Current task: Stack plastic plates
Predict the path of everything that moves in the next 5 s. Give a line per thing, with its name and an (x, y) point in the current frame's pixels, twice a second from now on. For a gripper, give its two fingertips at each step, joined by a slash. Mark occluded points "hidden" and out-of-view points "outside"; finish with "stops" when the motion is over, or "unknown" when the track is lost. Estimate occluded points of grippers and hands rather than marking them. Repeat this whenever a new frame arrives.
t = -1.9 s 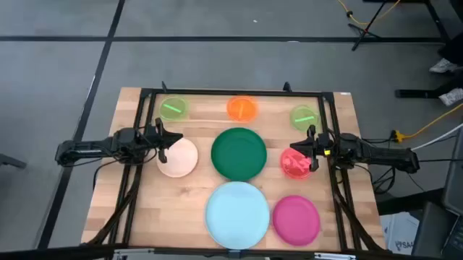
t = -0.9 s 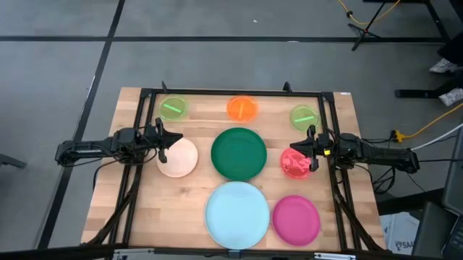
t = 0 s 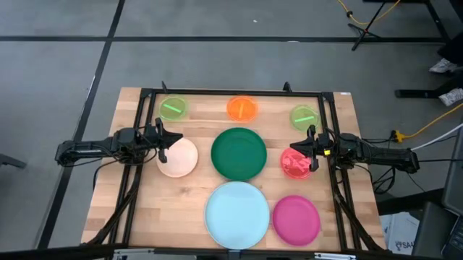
robot's left gripper: (183, 135)/(183, 136) (180, 130)/(180, 130) (181, 127)/(181, 128) (188, 130)/(188, 130) (195, 124)/(195, 125) (207, 126)/(207, 127) stops
robot's right gripper: (290, 146)/(290, 146) (291, 145)/(291, 144) (290, 140)/(290, 140) (284, 141)/(284, 141) (276, 137)/(277, 136) (263, 143)/(266, 136) (260, 136)/(265, 130) (259, 139)/(263, 133) (258, 145)/(263, 139) (258, 145)/(262, 140) (260, 141)/(261, 140)

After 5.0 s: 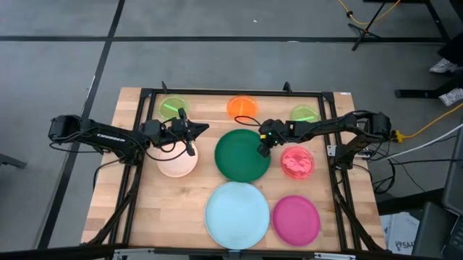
dark green plate: (242, 155) (244, 155) (246, 156) (249, 161) (250, 163) (251, 172) (250, 183) (246, 194) (242, 205) (242, 209) (242, 213)
robot's right gripper: (260, 141)/(261, 140) (260, 139)/(260, 138) (260, 135)/(260, 134) (259, 137)/(260, 136) (259, 137)/(259, 137) (256, 142)/(256, 142) (253, 156)/(253, 156) (247, 169)/(247, 169) (242, 172)/(242, 172) (241, 175)/(241, 175) (240, 180)/(240, 180)

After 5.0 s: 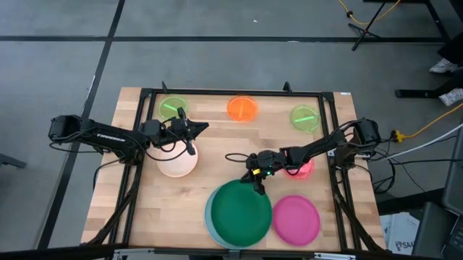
dark green plate: (242, 213) (239, 209) (237, 211) (237, 211) (237, 211) (237, 211) (235, 213) (235, 213) (238, 214) (246, 213) (245, 200)
light blue plate: (237, 215) (237, 215) (237, 215) (237, 215) (237, 215) (237, 215) (237, 215) (237, 215) (239, 216) (246, 215) (246, 201)
magenta plate: (296, 220) (296, 220) (296, 220) (296, 220) (296, 220) (296, 220) (296, 220) (296, 220) (297, 220) (303, 220) (306, 220)
robot's right gripper: (240, 180)/(240, 180) (239, 179)/(239, 178) (241, 182)/(241, 178) (267, 168)/(268, 163) (268, 182)/(269, 179) (261, 190)/(262, 187) (258, 193)/(258, 189) (258, 193)/(258, 189) (257, 192)/(257, 191) (256, 187)/(256, 187) (249, 170)/(249, 170)

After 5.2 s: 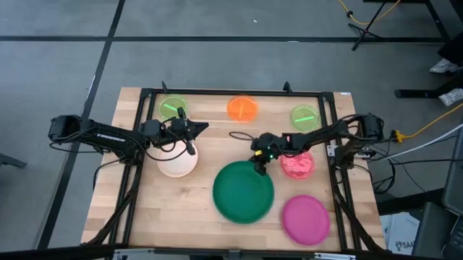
dark green plate: (243, 192) (238, 173) (237, 166) stops
light blue plate: (244, 193) (239, 175) (238, 167) stops
robot's left gripper: (208, 124)/(209, 124) (208, 124)/(209, 124) (208, 124)/(209, 124) (208, 124)/(209, 124) (208, 123)/(208, 123) (207, 121)/(209, 126) (208, 122)/(209, 127) (208, 122)/(209, 127) (208, 123)/(209, 128) (214, 140)/(215, 146) (196, 167)/(196, 173)
robot's right gripper: (248, 162)/(248, 162) (248, 144)/(248, 144) (247, 137)/(247, 137) (249, 138)/(249, 138) (253, 137)/(255, 133) (282, 151)/(283, 145) (289, 151)/(291, 145) (289, 147)/(291, 142) (286, 151)/(288, 146) (268, 152)/(268, 145) (269, 175)/(267, 168)

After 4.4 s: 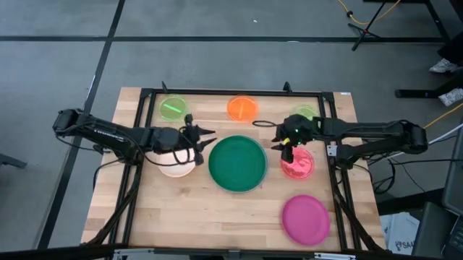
magenta plate: (306, 220) (306, 220) (306, 220) (306, 220) (306, 220) (300, 222) (281, 205) (262, 182) (248, 167) (241, 162) (239, 162)
robot's left gripper: (215, 133)/(217, 139) (199, 164)/(199, 170) (193, 173)/(194, 178) (197, 174)/(197, 179) (197, 173)/(198, 178) (199, 171)/(200, 177) stops
robot's right gripper: (271, 149)/(272, 143) (268, 173)/(266, 166) (277, 187)/(276, 180) (299, 199)/(298, 193) (300, 200)/(299, 195) (296, 199)/(296, 199) (279, 186)/(279, 186) (268, 162)/(268, 162) (258, 145)/(258, 145) (250, 144)/(250, 144) (248, 143)/(248, 143)

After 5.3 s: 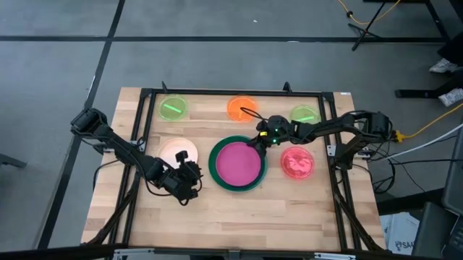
pale pink plate: (177, 157) (177, 157) (177, 157) (177, 157) (177, 157) (178, 157) (183, 154) (200, 150) (217, 153) (229, 155) (240, 161)
robot's left gripper: (202, 170)/(203, 175) (193, 175)/(194, 180) (182, 173)/(183, 178) (181, 174)/(183, 179) (181, 174)/(182, 179) (182, 176)/(182, 176) (187, 173)/(187, 173) (202, 170)/(202, 171) (215, 173)/(215, 174) (225, 177)/(225, 177) (239, 181)/(239, 182)
robot's right gripper: (247, 145)/(248, 143) (254, 150)/(254, 145) (258, 161)/(259, 156) (259, 158)/(260, 153) (258, 158)/(259, 152) (257, 158)/(258, 153) (257, 158)/(258, 153) (258, 158)/(258, 153) (258, 158)/(258, 153) (261, 159)/(262, 154) (270, 156)/(270, 151)

